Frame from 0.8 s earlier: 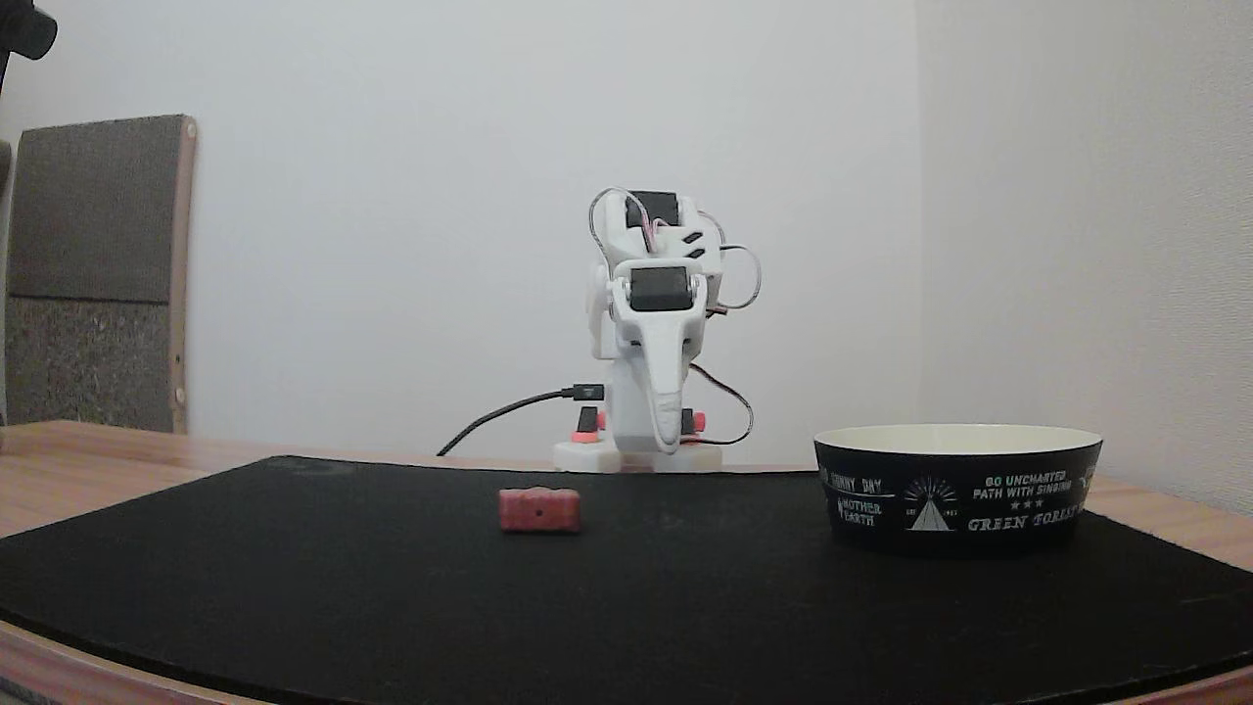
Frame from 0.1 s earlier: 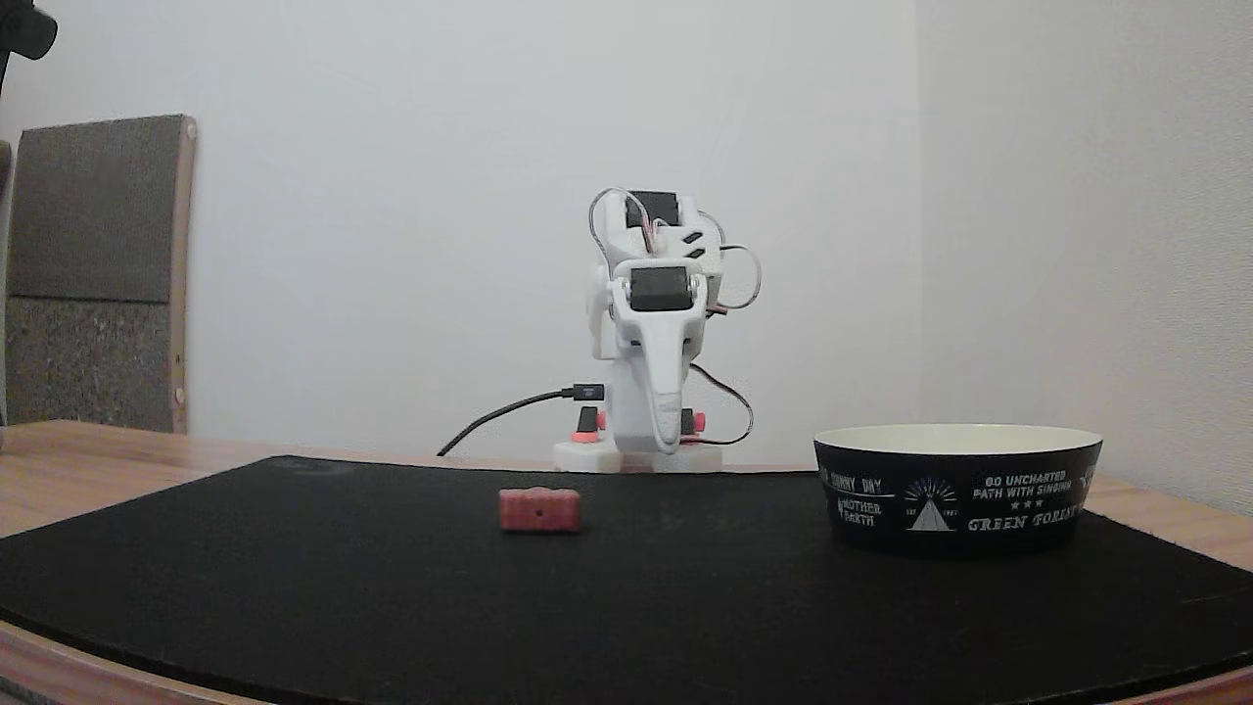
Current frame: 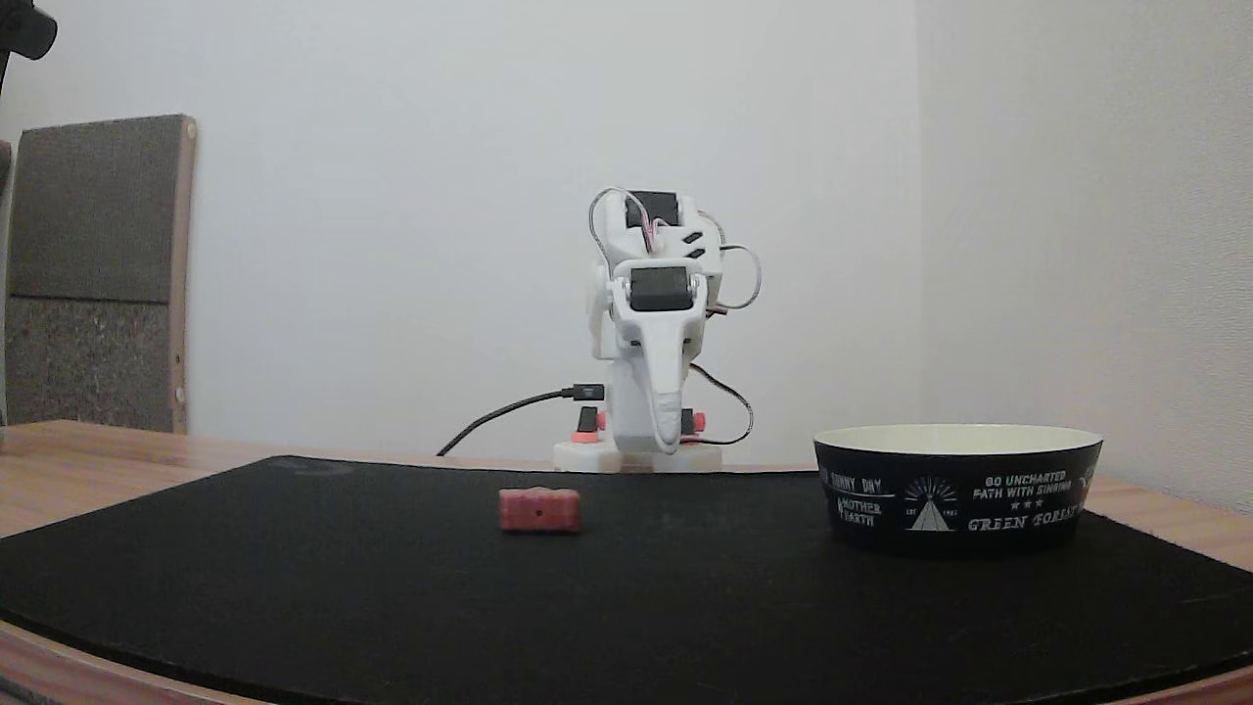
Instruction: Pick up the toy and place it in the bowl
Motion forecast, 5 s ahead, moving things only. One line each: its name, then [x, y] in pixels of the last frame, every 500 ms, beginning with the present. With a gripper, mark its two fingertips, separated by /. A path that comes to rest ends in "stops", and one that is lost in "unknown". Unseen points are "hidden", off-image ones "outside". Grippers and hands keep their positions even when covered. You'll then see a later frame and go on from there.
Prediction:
red toy block: [540, 509] [540, 509] [540, 509] [540, 509] [540, 509] [538, 507] [555, 442] [739, 403] [967, 407] hidden hidden
white robot gripper: [668, 445]/[668, 452] [666, 406]/[666, 451] [650, 387]/[651, 454] [570, 444]/[578, 471] [490, 500]/[504, 488] [516, 521]/[524, 504] [548, 455]/[553, 445] [741, 375]/[718, 399] [914, 316]/[866, 381] [656, 271]/[649, 333] [659, 346]/[655, 385]

